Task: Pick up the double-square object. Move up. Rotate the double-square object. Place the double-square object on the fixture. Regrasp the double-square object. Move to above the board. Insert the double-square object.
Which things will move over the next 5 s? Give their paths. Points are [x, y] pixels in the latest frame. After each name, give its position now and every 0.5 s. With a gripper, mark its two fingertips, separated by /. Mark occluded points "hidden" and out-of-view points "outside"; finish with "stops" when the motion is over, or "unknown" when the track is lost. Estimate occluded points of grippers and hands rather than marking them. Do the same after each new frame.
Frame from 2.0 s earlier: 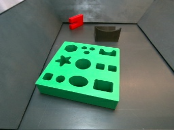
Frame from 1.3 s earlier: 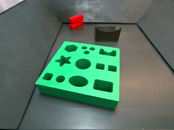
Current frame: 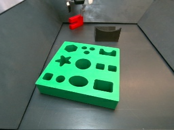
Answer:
red double-square object: [76, 22] [76, 22] [76, 22] [76, 21] [76, 20] [76, 18] [76, 14] [75, 10] [75, 10] stops
gripper: [82, 16]/[70, 13] [83, 20]/[72, 16] [83, 24]/[74, 20] [80, 23]/[76, 21] [81, 24]/[76, 22] [81, 20]/[76, 18] [81, 15]/[77, 14] [81, 13]/[76, 11] [80, 13]/[76, 11] [79, 13]/[77, 11] [78, 13]/[79, 10]

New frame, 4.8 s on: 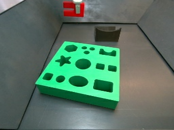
red double-square object: [74, 9] [75, 9] [75, 9] [76, 9] [77, 9] [78, 9] [77, 13] [78, 22] [78, 26] stops
gripper: [79, 13]/[78, 10] [77, 13]/[79, 10] [76, 13]/[80, 11] [76, 13]/[81, 11] [75, 12]/[82, 11] [75, 12]/[82, 12] [75, 17]/[82, 17] [75, 27]/[82, 27] [75, 29]/[82, 29] [75, 29]/[82, 29] [72, 27]/[86, 27]

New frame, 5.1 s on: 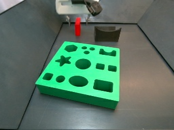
gripper: [71, 25]/[86, 25] [71, 15]/[86, 14] [70, 13]/[86, 11] [71, 14]/[84, 10] [72, 15]/[83, 10] [75, 15]/[80, 9] [78, 16]/[78, 9] [81, 15]/[75, 9] [83, 15]/[73, 10] [85, 14]/[71, 11] [86, 13]/[70, 12]

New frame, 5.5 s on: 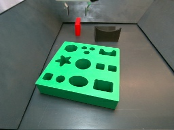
red double-square object: [78, 27] [78, 27] [78, 27] [77, 24] [77, 15] [77, 7] [77, 1] [82, 1] [92, 5] [101, 4] [108, 2]
gripper: [85, 15]/[70, 15] [85, 25]/[70, 24] [85, 32]/[71, 31] [82, 31]/[76, 31] [82, 24]/[75, 24] [82, 14]/[75, 14] [82, 3]/[74, 3] [87, 8]/[79, 9] [97, 15]/[89, 15] [106, 17]/[98, 18] [115, 5]/[107, 6]

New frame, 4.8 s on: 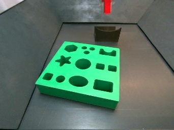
red double-square object: [107, 3] [108, 2] [109, 1] [108, 8] [108, 16] [108, 23] [107, 25] stops
gripper: [112, 11]/[104, 12] [115, 4]/[107, 5] [115, 3]/[107, 4] [114, 8]/[106, 8] [113, 23]/[105, 23] [112, 29]/[105, 29] [117, 29]/[101, 29] [120, 17]/[103, 16] [123, 7]/[104, 6] [125, 1]/outside [124, 2]/outside

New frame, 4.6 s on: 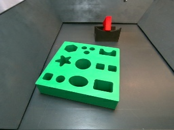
red double-square object: [107, 25] [107, 25] [107, 25] [107, 25] [107, 25] [107, 25] [107, 25] [107, 25] [107, 21] [105, 11] [103, 2]
gripper: [125, 1]/outside [124, 2]/outside [123, 1]/outside outside outside [119, 2]/[101, 1] [116, 17]/[99, 16] [115, 27]/[99, 27] [109, 30]/[102, 30] [108, 19]/[101, 19] [107, 6]/[100, 6]

